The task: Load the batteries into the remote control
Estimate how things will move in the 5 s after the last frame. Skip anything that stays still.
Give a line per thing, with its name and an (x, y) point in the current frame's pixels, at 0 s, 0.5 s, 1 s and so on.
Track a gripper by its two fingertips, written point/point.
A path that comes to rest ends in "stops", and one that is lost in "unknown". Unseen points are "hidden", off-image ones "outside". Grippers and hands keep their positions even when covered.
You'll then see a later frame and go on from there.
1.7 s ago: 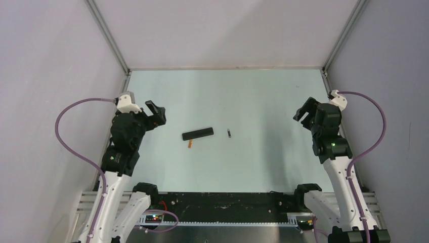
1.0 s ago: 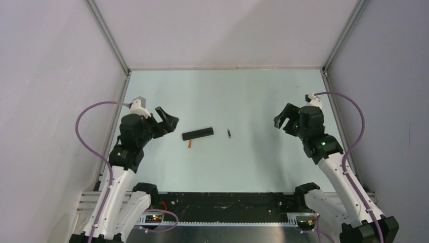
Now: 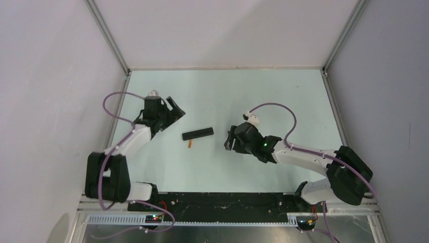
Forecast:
black remote control: (198, 134) (198, 134) (198, 134) (198, 134) (198, 134) (199, 132) (202, 129) (204, 132) (205, 131) (211, 138) (211, 139)
orange battery: (190, 144) (190, 144) (190, 144) (190, 144) (191, 144) (195, 146) (201, 148) stops
black battery cover: (188, 136) (188, 136) (188, 136) (188, 136) (188, 137) (192, 138) (197, 137) (202, 141) (205, 142) (210, 150) (212, 152)
robot's left gripper: (172, 122)/(184, 113) (191, 117)/(206, 119) (199, 126)/(211, 136) (197, 128)/(208, 139) (199, 129)/(207, 136) (204, 125)/(208, 129) (204, 122)/(210, 125) (203, 124)/(209, 124) (203, 123)/(210, 122) (207, 131)/(214, 130) (208, 132)/(215, 131)
robot's right gripper: (225, 144)/(238, 146) (230, 143)/(244, 147) (242, 144)/(256, 150) (246, 146)/(260, 152) (249, 146)/(263, 152) (251, 146)/(265, 153) (251, 146)/(265, 153) (239, 147)/(254, 151) (217, 145)/(230, 143) (208, 145)/(221, 140) (208, 143)/(215, 141)

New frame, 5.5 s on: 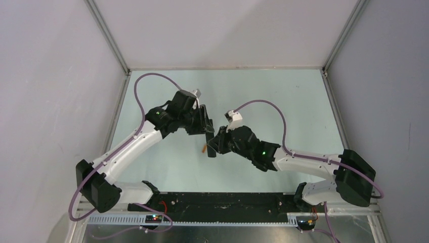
black remote control: (210, 138) (213, 140) (211, 139) (211, 142) (212, 139) (214, 127) (213, 121) (212, 121) (211, 121) (210, 122) (207, 123)
black battery cover: (211, 151) (216, 154) (214, 155) (216, 157) (217, 154) (223, 141) (225, 133) (223, 133) (223, 132) (221, 132) (218, 134)
robot's left gripper: (206, 132)/(214, 130) (202, 126)/(216, 128) (210, 127)/(216, 134) (214, 133)/(216, 137) (216, 133)/(217, 134) (215, 117)/(216, 117) (212, 112)/(213, 112) (211, 113)/(212, 112) (212, 113)/(212, 112) (207, 114)/(208, 112) (205, 115)/(205, 114)
robot's right gripper: (209, 142)/(210, 142) (211, 144)/(212, 144) (209, 144)/(209, 144) (210, 147)/(210, 146) (210, 147)/(209, 142) (210, 133)/(216, 130) (215, 126)/(219, 126) (218, 120)/(219, 122) (216, 122)/(218, 123) (215, 125)/(215, 125) (212, 127)/(213, 127)

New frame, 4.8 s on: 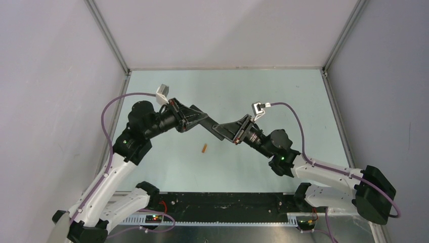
black remote control: (207, 123) (206, 124) (203, 120) (202, 118) (200, 115) (200, 115) (199, 115) (198, 118) (198, 121) stops
black battery cover: (219, 134) (217, 135) (214, 132) (212, 129) (211, 126) (210, 126) (210, 123) (226, 129) (246, 139) (257, 146) (261, 152)
robot's left gripper: (205, 115)/(206, 113) (204, 115)/(204, 114) (201, 112)/(202, 111) (199, 109)/(199, 108) (198, 107)/(199, 107) (198, 108)/(199, 108) (197, 108)/(198, 108) (198, 112)/(199, 112) (195, 116)/(197, 116) stops
robot's right gripper: (213, 126)/(213, 126) (212, 128)/(212, 128) (210, 126)/(210, 127) (210, 127)/(212, 129) (212, 128)/(213, 130) (212, 129)/(214, 130) (213, 124)/(213, 125) (217, 120)/(217, 121) (249, 134)/(250, 135) (259, 146)/(260, 147) (263, 153)/(270, 162)

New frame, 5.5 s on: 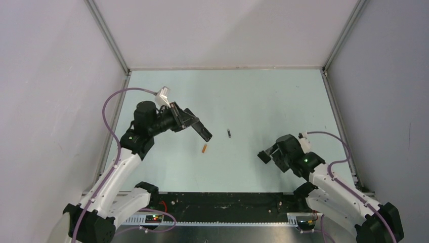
black remote control: (198, 125) (200, 135) (198, 138) (199, 138) (199, 137) (197, 134) (197, 134) (197, 134) (199, 133) (200, 129) (204, 124)
black battery: (229, 134) (229, 134) hidden (229, 134) (230, 134) (231, 135) (232, 135) (233, 127) (231, 120) (226, 131) (217, 138)
robot's left gripper: (197, 119)/(198, 118) (201, 129)/(202, 130) (200, 132)/(200, 133) (201, 132)/(202, 133) (200, 130)/(201, 131) (199, 128)/(200, 129) (199, 128)/(199, 129) (199, 128)/(199, 129) (200, 126)/(201, 127) (202, 122)/(202, 122) (208, 120)/(209, 120)
robot's right gripper: (266, 151)/(275, 162) (240, 137)/(251, 141) (222, 135)/(231, 136) (229, 131)/(237, 129) (230, 130)/(233, 129) (227, 132)/(235, 130) (230, 135)/(235, 135) (234, 133)/(235, 133) (231, 116)/(232, 116) (225, 132)/(226, 131) (216, 138)/(216, 137)

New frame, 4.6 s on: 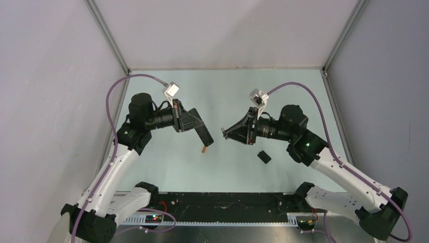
black remote control: (200, 128) (206, 123) (212, 116) (218, 108) (219, 102) stops
black battery: (224, 134) (215, 140) (221, 125) (224, 118) (225, 113) stops
robot's left gripper: (203, 121)/(204, 122) (208, 117)/(209, 117) (214, 109)/(215, 109) (221, 102)/(221, 102) (222, 94)/(221, 94) stops
robot's right gripper: (224, 134)/(224, 132) (214, 139)/(215, 138) (221, 124)/(222, 123) (227, 116)/(228, 115) (224, 111)/(226, 109) (224, 112)/(226, 110) (225, 115)/(227, 113) (224, 116)/(228, 113) (222, 120)/(232, 112) (230, 114)/(248, 105) (233, 104)/(250, 108)

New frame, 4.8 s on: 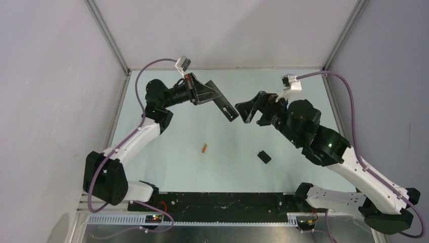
robot's right gripper: (236, 105)/(255, 104) (224, 106)/(238, 115) (222, 106)/(233, 115) (221, 104)/(231, 114) (222, 107)/(229, 114) (223, 108)/(228, 113) (223, 109)/(227, 114) (222, 112)/(228, 119) (222, 116)/(232, 123) (230, 113)/(239, 117) (228, 115)/(237, 117)

